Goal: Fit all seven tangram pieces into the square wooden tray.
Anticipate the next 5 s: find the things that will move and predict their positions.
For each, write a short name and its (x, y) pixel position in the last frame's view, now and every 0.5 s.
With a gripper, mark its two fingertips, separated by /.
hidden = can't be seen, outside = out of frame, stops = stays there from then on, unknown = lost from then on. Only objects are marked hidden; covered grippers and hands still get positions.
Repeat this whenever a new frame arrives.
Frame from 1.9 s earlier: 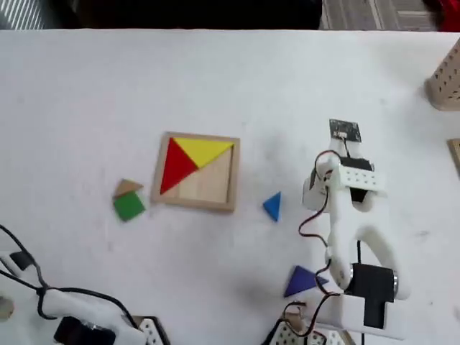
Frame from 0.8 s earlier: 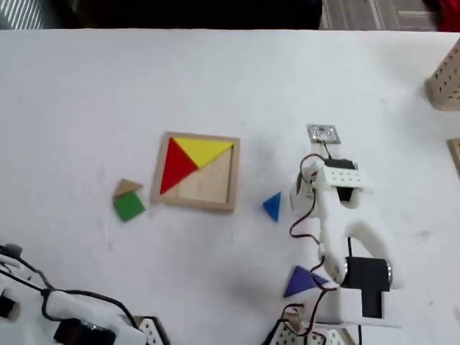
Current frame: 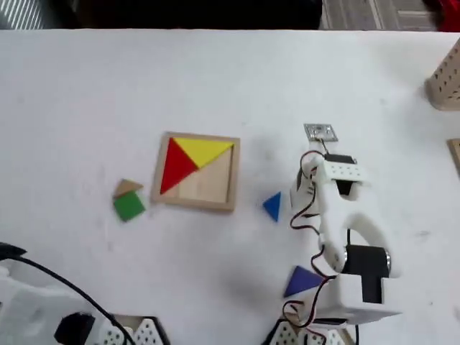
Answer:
right gripper: (298, 206)/(306, 206) (296, 206)/(305, 206) (296, 206)/(305, 206) (296, 206)/(304, 206) (296, 206)/(304, 206) (294, 206)/(303, 206) (292, 206)/(301, 206) (281, 208)/(290, 207) (277, 210)/(286, 208) stops

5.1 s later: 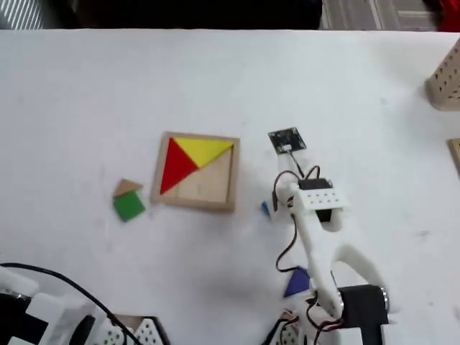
right gripper: (275, 210)/(284, 208) (275, 210)/(284, 208) (275, 210)/(284, 208) (275, 209)/(284, 207) (275, 209)/(284, 207) (275, 209)/(284, 207) (275, 209)/(283, 207) (275, 209)/(283, 207) (275, 208)/(283, 206) (264, 210)/(272, 207) (249, 217)/(256, 212)

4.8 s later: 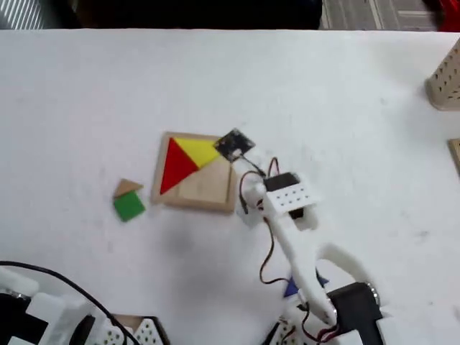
left gripper: outside outside outside outside outside outside outside outside (74, 178)/(107, 198) (78, 178)/(103, 191) (88, 178)/(100, 181)
right gripper: (249, 216)/(256, 211) (249, 219)/(256, 213) (249, 221)/(256, 216) (249, 221)/(256, 216) (249, 221)/(256, 216) (249, 221)/(256, 216) (249, 221)/(256, 216) (249, 221)/(256, 216) (249, 221)/(256, 216) (244, 213)/(251, 208) (220, 194)/(227, 189)

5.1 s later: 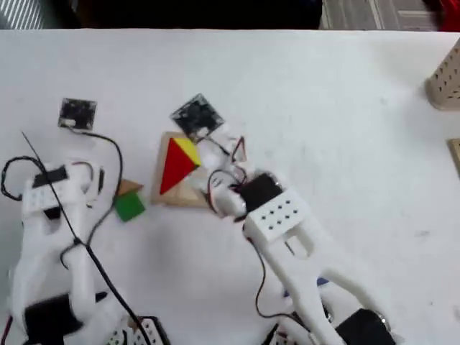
small light blue triangle: hidden hidden hidden (272, 209) (272, 210) (272, 211) (272, 211) (268, 215) (267, 220) hidden hidden
left gripper: (93, 180)/(102, 180) (117, 185)/(126, 186) (130, 193)/(139, 194) (127, 206)/(136, 207) (128, 207)/(141, 208) (129, 206)/(147, 207) (130, 204)/(154, 206) (131, 205)/(154, 206) (134, 206)/(158, 210) stops
right gripper: (203, 185)/(210, 180) (186, 169)/(193, 164) (197, 170)/(205, 166) (251, 196)/(259, 194) (260, 202)/(269, 200) (258, 203)/(267, 202) (257, 203)/(265, 203) (260, 201)/(269, 201) (254, 209)/(262, 207) (245, 222)/(254, 219) (245, 227)/(254, 224)

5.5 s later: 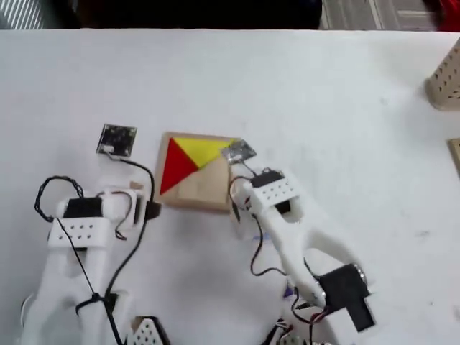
small light blue triangle: (266, 233) (267, 236) (266, 244) stops
green square: hidden hidden (129, 206) hidden hidden hidden hidden hidden hidden (138, 200) (138, 200)
left gripper: (137, 206)/(161, 210) (140, 209)/(164, 214) (156, 225)/(179, 232) (153, 235)/(179, 237) (152, 237)/(178, 235) (152, 241)/(178, 241) (152, 241)/(178, 241) (154, 239)/(182, 240) (148, 230)/(182, 228) (125, 216)/(153, 211) (102, 209)/(127, 204)

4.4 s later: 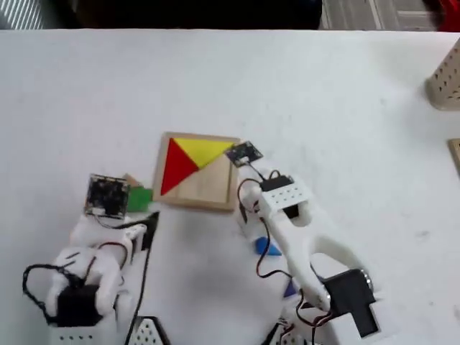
orange parallelogram: hidden hidden (98, 218) (99, 218) (99, 218) (99, 218) (99, 217) (98, 217) hidden (186, 164) (206, 172)
left gripper: (129, 218)/(159, 213) (106, 211)/(132, 206) (87, 206)/(110, 203) (83, 211)/(106, 216) (88, 206)/(112, 208) (91, 205)/(113, 206) (94, 208)/(112, 207) (96, 209)/(111, 208) (93, 195)/(107, 193) (165, 180)/(178, 184) (206, 170)/(220, 177)
right gripper: (251, 233)/(259, 229) (251, 233)/(259, 229) (252, 233)/(261, 229) (257, 231)/(266, 228) (262, 230)/(271, 227) (264, 229)/(272, 226) (264, 229)/(272, 226) (264, 229)/(272, 226) (266, 228)/(275, 225) (298, 218)/(306, 218) (304, 216)/(313, 216)

